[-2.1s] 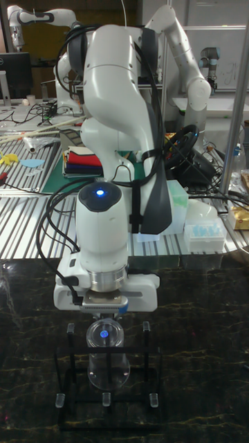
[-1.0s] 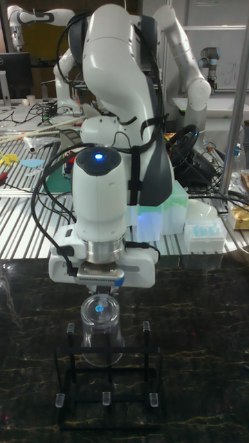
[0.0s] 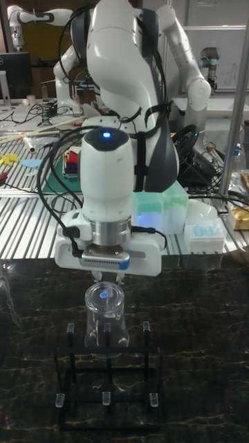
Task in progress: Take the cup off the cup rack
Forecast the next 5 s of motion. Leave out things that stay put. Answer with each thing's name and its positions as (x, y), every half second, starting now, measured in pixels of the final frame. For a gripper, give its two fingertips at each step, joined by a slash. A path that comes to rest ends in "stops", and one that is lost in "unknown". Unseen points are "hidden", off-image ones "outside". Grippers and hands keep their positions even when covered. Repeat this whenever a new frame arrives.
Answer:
clear plastic cup: (106, 320) (107, 312) (107, 306) (107, 295) (106, 285) (105, 279) (101, 280) (98, 281) (99, 285) (104, 297) (109, 306)
robot gripper: (104, 301)/(111, 302) (105, 294)/(112, 295) (106, 288)/(113, 289) (106, 279)/(113, 280) (106, 270)/(113, 271) (104, 265)/(111, 265) (100, 266)/(107, 266) (97, 267)/(104, 268) (97, 272)/(104, 272) (102, 283)/(108, 284) (106, 292)/(112, 293)

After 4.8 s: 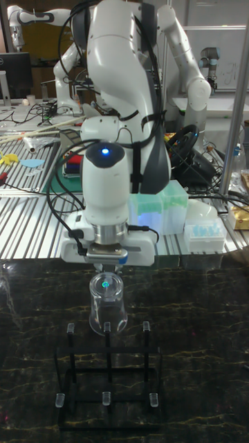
clear plastic cup: (108, 304) (110, 309) (113, 314) (112, 316) (112, 318) (112, 319) stops
robot gripper: (105, 290)/(111, 291) (108, 295)/(114, 295) (110, 299)/(117, 300) (110, 302)/(116, 302) (110, 304)/(116, 305) (109, 306)/(116, 306) (109, 306)/(115, 307) (109, 306)/(115, 307) (107, 306)/(118, 307) (101, 306)/(124, 307) (95, 306)/(130, 307)

